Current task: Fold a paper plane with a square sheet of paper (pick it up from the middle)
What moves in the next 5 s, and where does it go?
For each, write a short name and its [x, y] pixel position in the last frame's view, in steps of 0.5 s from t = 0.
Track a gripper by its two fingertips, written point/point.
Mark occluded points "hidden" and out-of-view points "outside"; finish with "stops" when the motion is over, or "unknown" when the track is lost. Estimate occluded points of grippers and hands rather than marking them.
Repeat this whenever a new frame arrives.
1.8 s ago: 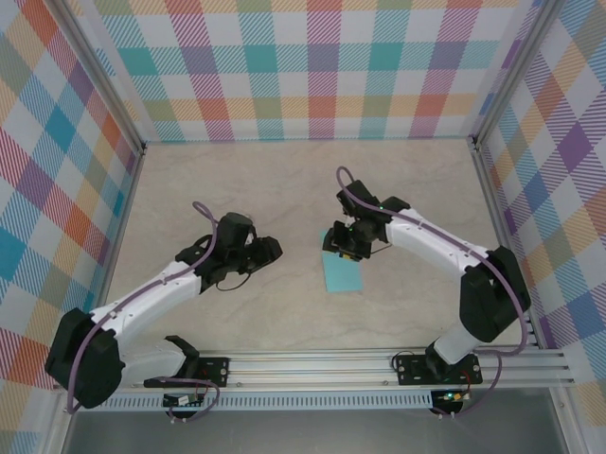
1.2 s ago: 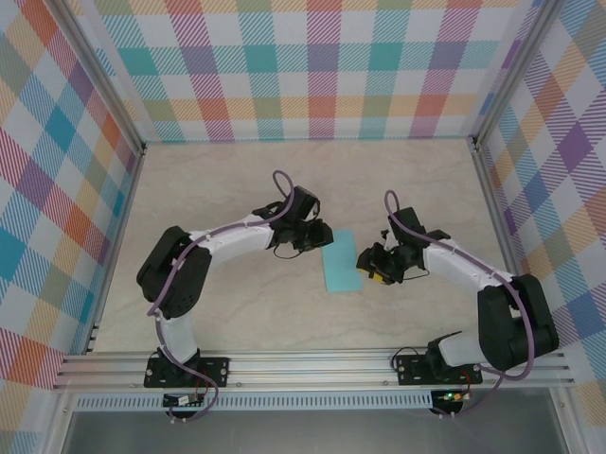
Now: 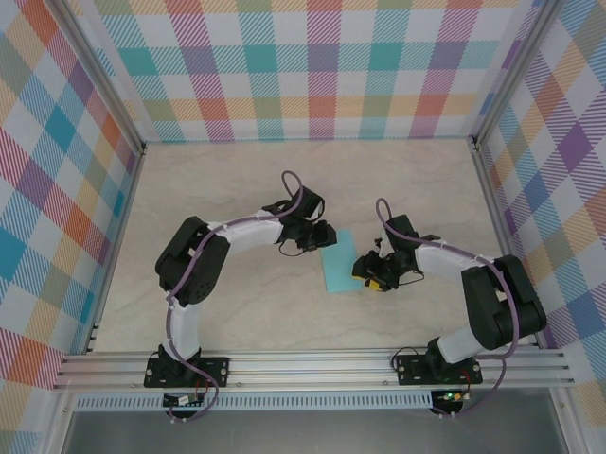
robot's left gripper: [327, 244]/[333, 242] [329, 253]/[332, 251] [325, 257]/[328, 256] [325, 257]/[328, 256] [321, 256]/[334, 255] [334, 276]/[353, 286] [339, 276]/[357, 288] [342, 279]/[342, 279] [338, 275]/[338, 275] [338, 274]/[338, 274] [332, 269]/[332, 269]
robot's right gripper: [353, 277]/[365, 284] [352, 277]/[363, 284] [349, 275]/[360, 282] [348, 265]/[356, 270] [348, 266]/[349, 266] [346, 263]/[349, 265] [346, 263]/[349, 265] [347, 264]/[350, 266] [354, 248]/[358, 251] [344, 244]/[346, 246] [344, 248]/[346, 249]

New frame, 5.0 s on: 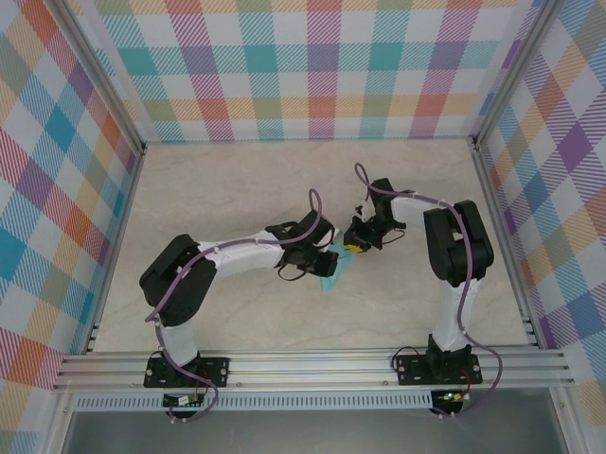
robot's right gripper: [344, 248]/[346, 249] [344, 248]/[346, 249] [344, 248]/[346, 249] [344, 247]/[347, 249] [344, 248]/[346, 249] [344, 248]/[346, 249] [344, 248]/[346, 249] [353, 247]/[353, 247] [333, 282]/[333, 282] [326, 280]/[326, 280] [326, 284]/[326, 284]

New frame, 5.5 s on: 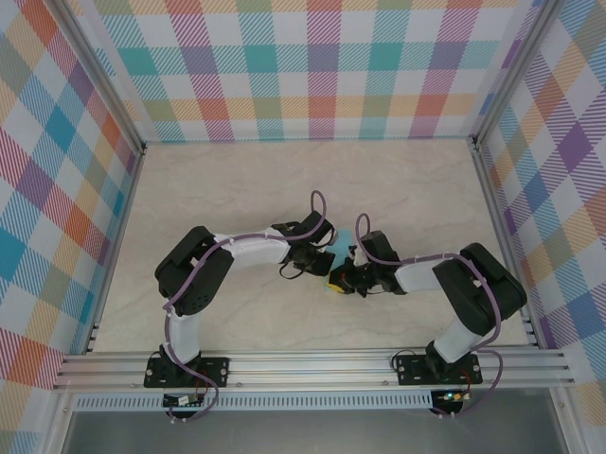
robot's right gripper: [326, 284]/[326, 284] [326, 289]/[326, 289] [332, 279]/[332, 279] [334, 274]/[334, 274] [338, 270]/[338, 270] [342, 266]/[342, 266] [344, 256]/[344, 256] [349, 258]/[349, 258] [350, 254]/[350, 254] [355, 254]/[355, 254] [358, 255]/[358, 255]

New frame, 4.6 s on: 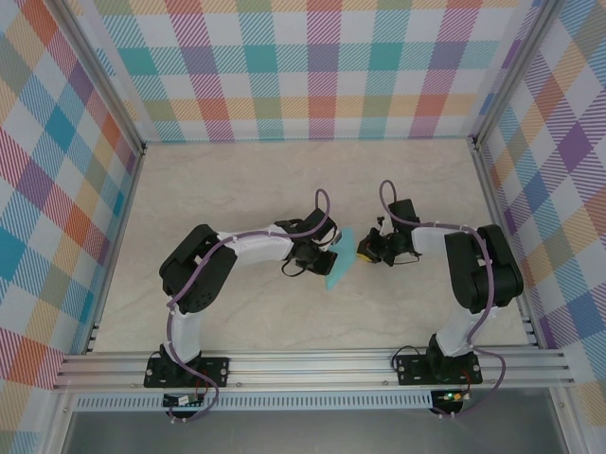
robot's left gripper: [327, 269]/[327, 269] [327, 269]/[327, 269] [327, 269]/[327, 269] [316, 259]/[328, 262] [337, 269]/[340, 268] [338, 278]/[340, 278] [334, 282]/[336, 282] [329, 287]/[331, 287] [321, 294]/[324, 294] [333, 275]/[336, 275] [328, 279]/[329, 279]
robot's right gripper: [357, 254]/[357, 254] [358, 251]/[358, 251] [342, 258]/[342, 258] stops

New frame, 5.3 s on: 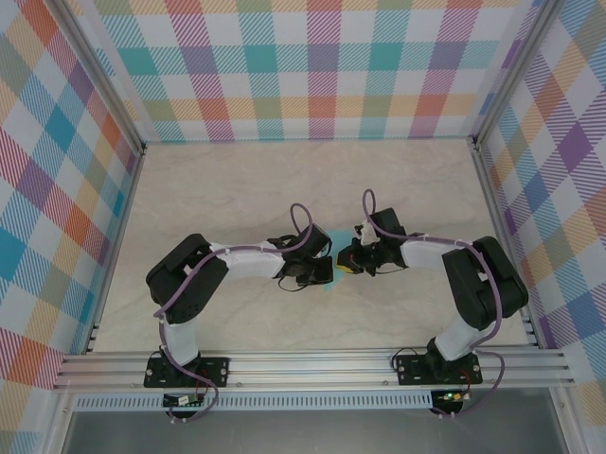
robot's left gripper: [328, 279]/[329, 279] [328, 279]/[329, 279] [328, 279]/[329, 279] [328, 279]/[328, 279] [326, 281]/[326, 281] [318, 287]/[319, 287] [317, 278]/[320, 278] [316, 275]/[318, 275] stops
robot's right gripper: [335, 265]/[335, 265] [336, 275]/[336, 275] [337, 273]/[337, 273] [345, 263]/[345, 263] [358, 253]/[359, 254] [351, 256]/[356, 261] [345, 261]/[351, 267] [344, 262]/[351, 268] [344, 264]/[351, 270] [341, 260]/[348, 267] [339, 258]/[346, 265]

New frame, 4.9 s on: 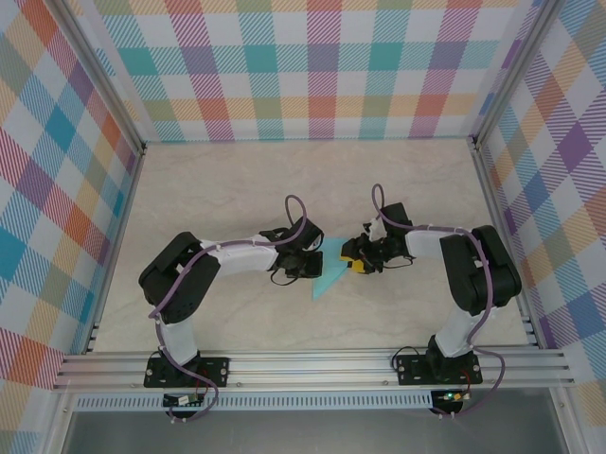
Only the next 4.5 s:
robot's left gripper: [316, 271]/[317, 271] [314, 272]/[315, 272] [312, 263]/[324, 263] [314, 284]/[330, 288] [316, 283]/[330, 286] [316, 284]/[324, 286] stops
robot's right gripper: [339, 258]/[346, 265] [333, 259]/[340, 265] [332, 263]/[335, 265] [332, 263]/[335, 265] [332, 263]/[335, 265] [332, 263]/[335, 265] [332, 263]/[336, 266] [339, 247]/[347, 252] [335, 250]/[347, 259] [327, 258]/[333, 262]

